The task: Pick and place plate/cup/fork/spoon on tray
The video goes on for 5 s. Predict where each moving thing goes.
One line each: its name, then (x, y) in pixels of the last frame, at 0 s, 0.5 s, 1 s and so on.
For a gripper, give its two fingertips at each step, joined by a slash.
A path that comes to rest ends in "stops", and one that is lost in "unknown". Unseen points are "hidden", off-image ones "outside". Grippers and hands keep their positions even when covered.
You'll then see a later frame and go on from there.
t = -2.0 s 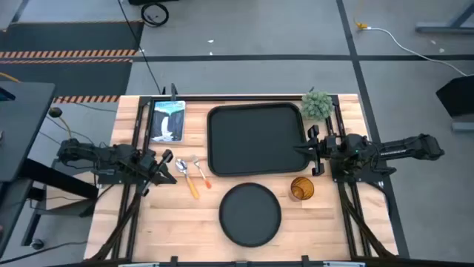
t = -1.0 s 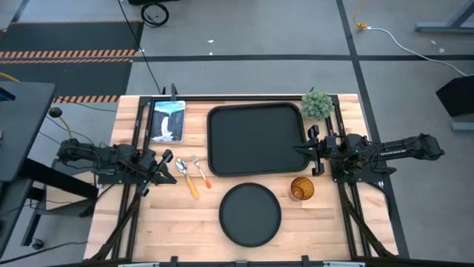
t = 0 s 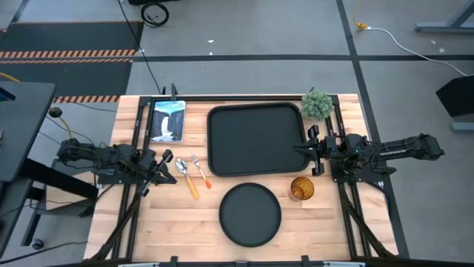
robot's right gripper: (293, 148)/(293, 146) (302, 141)/(302, 139) (291, 147)/(291, 147) (293, 158)/(293, 158) (297, 174)/(297, 171) (302, 178)/(302, 173) (301, 181)/(300, 173) stops

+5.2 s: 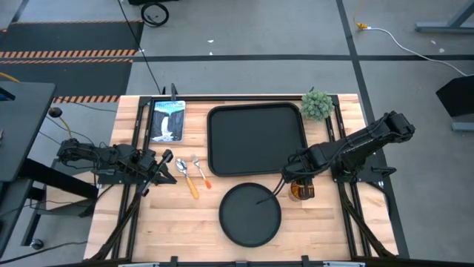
amber textured cup: (301, 189) (301, 185) (298, 170) (293, 140) (287, 111) (291, 107) stops
robot's right gripper: (300, 181)/(300, 176) (300, 179)/(300, 179) (294, 162)/(294, 162) (292, 126)/(292, 126) (290, 102)/(290, 102) (295, 98)/(296, 97) (291, 102)/(293, 99) (291, 98)/(294, 92) (274, 101)/(277, 93) (258, 136)/(261, 127) (259, 174)/(263, 165)

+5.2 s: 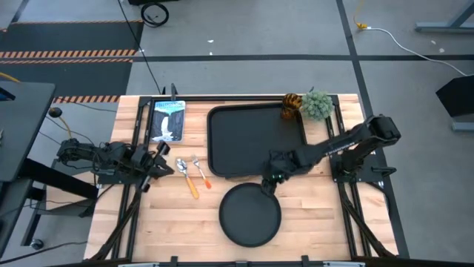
round black plate: (250, 214) (250, 214) (250, 214) (250, 214) (251, 216) (252, 221) (257, 212) (264, 179) (271, 156) (276, 141) (277, 142)
robot's left gripper: (175, 171)/(174, 171) (182, 160)/(182, 161) (190, 176)/(189, 180) (191, 183)/(189, 189) (193, 187)/(190, 193) stops
robot's right gripper: (263, 186)/(268, 179) (275, 200)/(281, 193) (276, 202)/(282, 196) (276, 203)/(280, 199) (274, 207)/(278, 203) (274, 205)/(276, 204) (278, 197)/(278, 197) (287, 164)/(287, 164) (298, 143)/(299, 143) (301, 137)/(302, 137) (302, 140)/(306, 140)

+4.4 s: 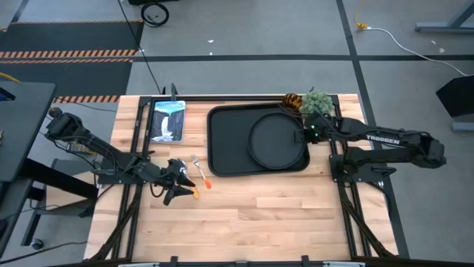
fork with orange handle: (201, 171) (201, 171) (201, 171) (201, 171) (201, 171) (201, 171) (201, 171) (200, 171) (200, 172) (201, 168) (211, 154)
robot's left gripper: (195, 187)/(194, 193) (195, 187)/(194, 193) (196, 178)/(197, 184) (195, 164)/(197, 168) (195, 161)/(199, 163) (199, 166)/(204, 167) (199, 172)/(204, 171) (200, 173)/(204, 173) (200, 176)/(201, 175) (197, 173)/(197, 173) (207, 154)/(207, 154)
robot's right gripper: (301, 137)/(302, 137) (303, 141)/(306, 140) (293, 135)/(297, 134) (283, 119)/(286, 116) (275, 139)/(277, 134) (274, 151)/(275, 146) (274, 157)/(274, 152) stops

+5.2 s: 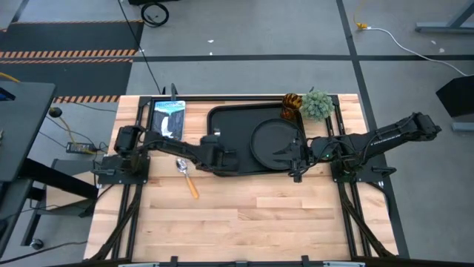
fork with orange handle: (218, 146) (238, 139) stops
spoon with yellow-orange handle: (187, 178) (187, 178) (187, 178) (187, 178) (187, 178) (188, 178) (190, 177) (191, 177) (196, 162) (210, 145) (224, 137)
robot's left gripper: (218, 147)/(218, 147) (240, 143)/(240, 143) (238, 143)/(241, 143) (228, 153)/(231, 154) (197, 176)/(200, 176) (188, 183)/(196, 181) (188, 185)/(195, 183) (192, 185)/(194, 185) (192, 177)/(195, 177) (208, 152)/(211, 152) (224, 141)/(227, 141)

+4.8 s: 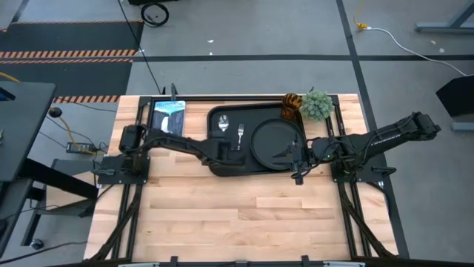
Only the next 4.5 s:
robot's left gripper: (222, 144)/(224, 144) (222, 148)/(225, 148) (221, 148)/(226, 148) (229, 151)/(236, 151) (227, 152)/(233, 153) (223, 154)/(230, 155) (235, 151)/(241, 152) (239, 141)/(245, 142) stops

